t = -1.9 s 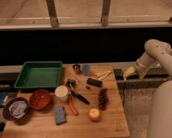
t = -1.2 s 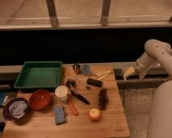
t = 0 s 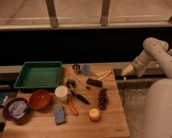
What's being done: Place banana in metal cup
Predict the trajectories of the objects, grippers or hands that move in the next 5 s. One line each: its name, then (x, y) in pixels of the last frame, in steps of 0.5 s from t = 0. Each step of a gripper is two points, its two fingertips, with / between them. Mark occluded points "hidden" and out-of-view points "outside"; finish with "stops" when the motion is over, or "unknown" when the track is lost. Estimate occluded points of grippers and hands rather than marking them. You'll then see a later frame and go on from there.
robot's right gripper: (123, 76)/(136, 76) (112, 69)/(124, 69) (105, 76)/(116, 67) (102, 79)/(112, 69) (99, 75)/(110, 69) (99, 76)/(111, 73) (98, 76)/(111, 74) (97, 74)/(110, 72) (97, 75)/(109, 73) (95, 75)/(106, 72) (96, 77)/(103, 75)

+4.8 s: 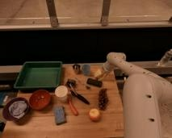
peeled banana: (102, 75) (101, 75) (101, 75) (100, 72) (102, 67) (103, 61) (97, 60) (91, 59) (88, 59) (83, 61) (77, 63)
robot's right gripper: (95, 77)/(105, 74) (99, 77)/(102, 76) (100, 77)/(101, 77) (106, 71)/(106, 70) (108, 65)/(109, 65) (106, 62)/(107, 61) (100, 61)/(101, 60) (92, 58)/(93, 58) (93, 59)/(94, 58) (86, 60)/(87, 60) (80, 62)/(80, 62)

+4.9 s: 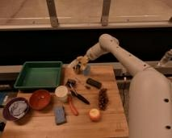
peeled banana: (78, 63) (75, 64) (73, 64) (71, 65) (72, 66) (72, 67) (72, 68) (73, 68) (73, 68) stops
robot's right gripper: (81, 62)/(81, 61) (77, 63)/(77, 62) (75, 63)/(76, 62) (73, 63)/(74, 63) (75, 65)/(75, 65) (74, 67)/(75, 66) (75, 68)/(76, 66) (73, 70)/(77, 62) (73, 71)/(79, 61) (75, 67)/(81, 57) (77, 60)/(85, 49)

